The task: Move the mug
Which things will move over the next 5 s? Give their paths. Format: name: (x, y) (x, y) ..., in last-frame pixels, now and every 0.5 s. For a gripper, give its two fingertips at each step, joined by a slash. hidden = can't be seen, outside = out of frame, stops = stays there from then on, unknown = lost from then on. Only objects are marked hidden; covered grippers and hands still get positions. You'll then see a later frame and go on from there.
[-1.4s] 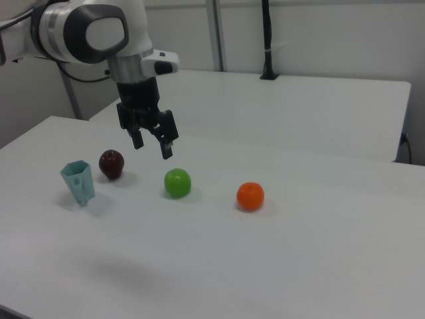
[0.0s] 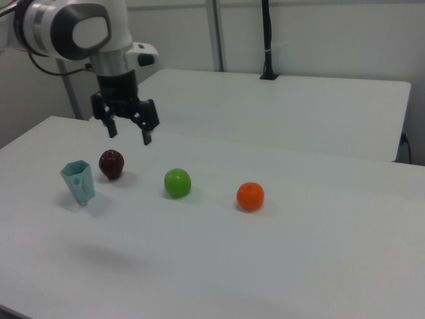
teal hexagonal mug: (79, 182) (79, 182) (79, 182) (79, 182) (79, 182) (79, 182) (79, 182) (79, 181) (81, 169) (88, 157) (126, 144)
gripper: (149, 143)/(117, 137) (111, 142)/(76, 141) (110, 156)/(76, 156) (99, 162)/(65, 165) (93, 173)/(61, 177) (95, 182)/(67, 187) (87, 193)/(68, 197) (84, 195)/(73, 197) (84, 193)/(76, 195) (88, 171)/(79, 172) (124, 158)/(116, 159)

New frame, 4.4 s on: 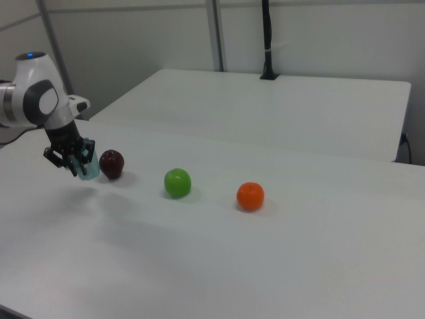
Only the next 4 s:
teal hexagonal mug: (84, 159) (121, 146) (133, 156) (138, 172) (140, 179) stops
gripper: (86, 175)/(78, 176) (118, 156)/(110, 157) (140, 180)/(132, 180) (141, 189)/(133, 189) (140, 192)/(132, 193) (141, 194)/(131, 195) (146, 192)/(127, 192) (148, 164)/(116, 163) (158, 142)/(129, 136)

